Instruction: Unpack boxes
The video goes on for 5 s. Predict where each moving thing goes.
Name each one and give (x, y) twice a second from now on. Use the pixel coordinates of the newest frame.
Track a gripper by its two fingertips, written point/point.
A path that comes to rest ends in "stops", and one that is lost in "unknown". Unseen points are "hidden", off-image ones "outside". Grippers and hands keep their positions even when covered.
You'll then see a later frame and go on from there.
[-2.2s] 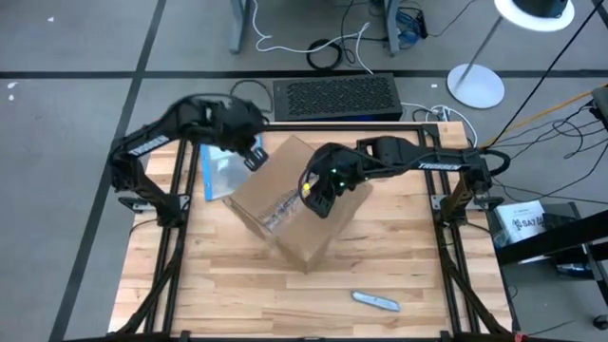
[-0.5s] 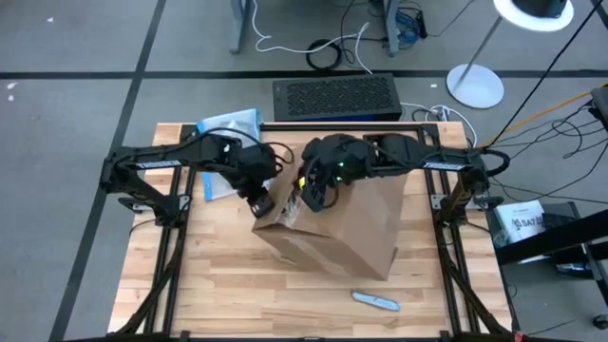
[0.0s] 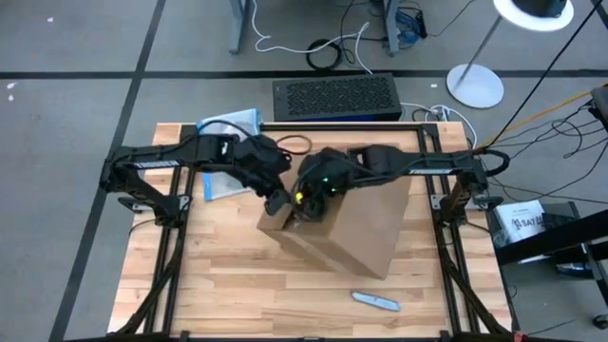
brown cardboard box: (336, 210) (337, 211) (337, 212) (343, 213) (338, 212) (332, 200) (324, 191) (323, 196) (324, 202) (327, 202) (326, 197)
robot's left gripper: (290, 201)/(290, 201) (289, 190)/(289, 191) (286, 196)/(293, 209) (276, 189)/(283, 198) (275, 176)/(275, 177) (259, 163)/(259, 163) (251, 155)/(251, 155) (257, 163)/(257, 163) (257, 167)/(257, 167) (260, 162)/(260, 162) (261, 148)/(261, 148)
robot's right gripper: (297, 197)/(302, 186) (295, 196)/(300, 185) (293, 190)/(299, 179) (293, 186)/(299, 175) (298, 205)/(302, 193) (304, 207)/(306, 192) (312, 207)/(315, 193) (316, 191)/(318, 179) (347, 200)/(345, 188) (342, 214)/(338, 204) (342, 217)/(339, 208)

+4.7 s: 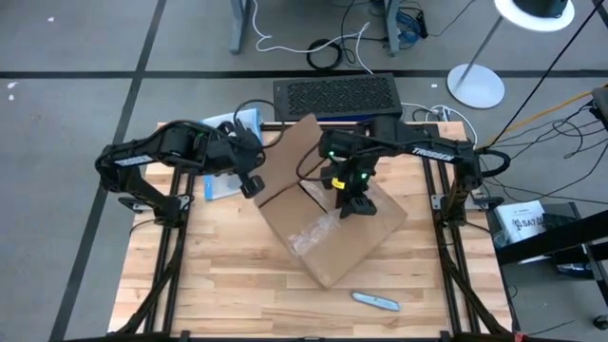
brown cardboard box: (329, 202) (324, 193) (318, 185) (312, 177) (314, 173) (314, 174) (313, 175) (313, 175) (305, 179) (300, 182) (300, 182)
robot's left gripper: (259, 156)/(259, 156) (261, 145)/(261, 145) (262, 144)/(262, 144) (258, 130)/(258, 130) (255, 125)/(255, 125) (253, 116)/(257, 121) (272, 157)/(274, 171) (279, 150)/(284, 159) (289, 158)/(291, 164) (291, 173)/(293, 177) (296, 182)/(298, 187)
robot's right gripper: (342, 220)/(338, 212) (339, 208)/(337, 198) (338, 200)/(338, 200) (341, 209)/(341, 209) (339, 214)/(339, 214) (349, 188)/(352, 176) (372, 167)/(380, 161) (400, 166)/(409, 163) (361, 196)/(367, 193) (352, 204)/(356, 200) (357, 221)/(360, 215)

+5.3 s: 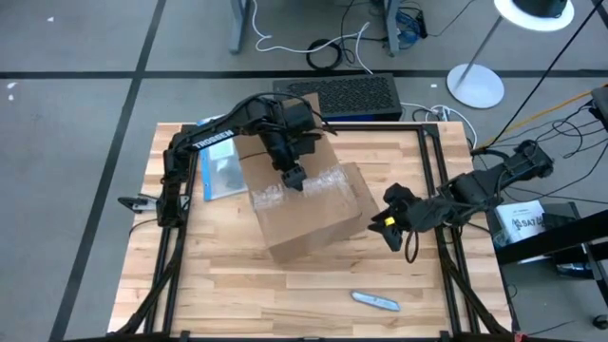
brown cardboard box: (300, 182) (301, 185) (289, 186) (288, 194) (288, 200) (289, 205) (285, 206) (282, 207) (272, 208) stops
robot's left gripper: (295, 179)/(300, 189) (302, 188)/(306, 198) (312, 209)/(313, 214) (306, 228)/(306, 228) (297, 244)/(297, 244) (296, 243)/(296, 243) (295, 244)/(295, 244) (292, 244)/(292, 244) (278, 238)/(278, 238) (278, 241)/(278, 241) (276, 245)/(276, 245)
robot's right gripper: (368, 228)/(371, 221) (357, 221)/(361, 214) (342, 221)/(345, 214) (361, 167)/(366, 164) (362, 168)/(368, 167) (348, 149)/(350, 148) (318, 167)/(318, 166) (318, 187)/(321, 185) (328, 186)/(330, 184) (309, 186)/(311, 181) (286, 195)/(288, 192)

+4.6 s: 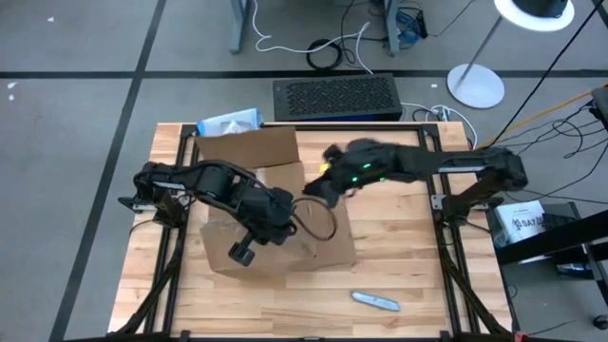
brown cardboard box: (272, 207) (271, 208) (276, 208) (287, 204) (293, 202) (293, 205) (294, 205) (296, 203) (297, 203) (303, 207) (311, 208)
robot's left gripper: (278, 242)/(278, 242) (276, 244)/(276, 244) (280, 238)/(276, 248) (267, 225)/(261, 245) (243, 181)/(246, 199) (252, 203)/(255, 220) (261, 240)/(257, 260) (281, 251)/(274, 268) (287, 289)/(279, 299) (306, 285)/(302, 294) (315, 283)/(312, 291)
robot's right gripper: (303, 192)/(305, 188) (284, 201)/(286, 197) (290, 206)/(293, 203) (308, 192)/(311, 188) (310, 190)/(314, 186) (307, 190)/(311, 186) (308, 183)/(312, 179) (308, 181)/(313, 177) (309, 177)/(314, 174) (308, 175)/(313, 172) (321, 183)/(325, 179)

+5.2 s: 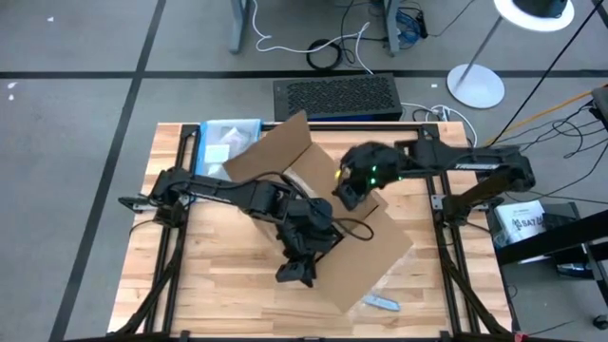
robot's left gripper: (314, 277)/(311, 285) (313, 273)/(309, 282) (288, 259)/(287, 269) (268, 269)/(268, 280) (270, 275)/(270, 278) (274, 255)/(273, 257) (294, 252)/(294, 253) (290, 268)/(290, 270) (285, 277)/(284, 279) (245, 268)/(244, 271) (247, 242)/(248, 244)
robot's right gripper: (332, 192)/(335, 188) (328, 219)/(332, 212) (326, 215)/(330, 208) (322, 216)/(325, 211) (325, 212)/(327, 207) (314, 214)/(317, 206) (296, 204)/(299, 196) (280, 176)/(286, 169) (286, 145)/(293, 140) (327, 188)/(333, 178) (343, 210)/(346, 198)

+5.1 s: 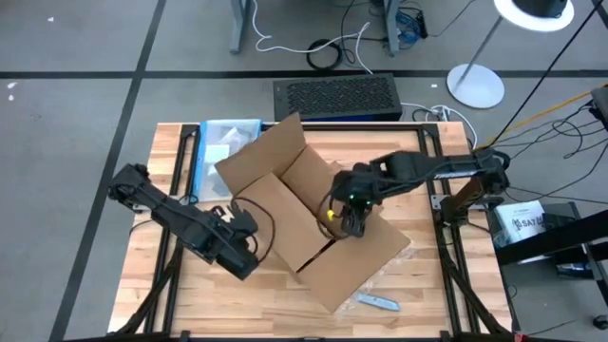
brown cardboard box: (310, 209) (326, 205) (342, 209) (341, 206) (340, 203) (337, 201) (332, 201) (327, 201) (314, 201) (307, 200) (307, 200)
robot's left gripper: (242, 241)/(243, 242) (262, 217)/(263, 218) (268, 200)/(269, 201) (284, 202)/(285, 203) (290, 204)/(291, 205) (274, 179)/(275, 181) (278, 155)/(280, 158) (287, 151)/(300, 162) (273, 155)/(286, 164) (275, 166)/(276, 167) (269, 156)/(281, 166)
robot's right gripper: (342, 214)/(345, 203) (346, 225)/(349, 214) (326, 224)/(328, 214) (306, 191)/(309, 184) (290, 193)/(294, 186) (294, 190)/(297, 183) (285, 186)/(288, 178) (284, 188)/(287, 180) (284, 191)/(286, 183) (292, 197)/(295, 189) (305, 191)/(308, 184)

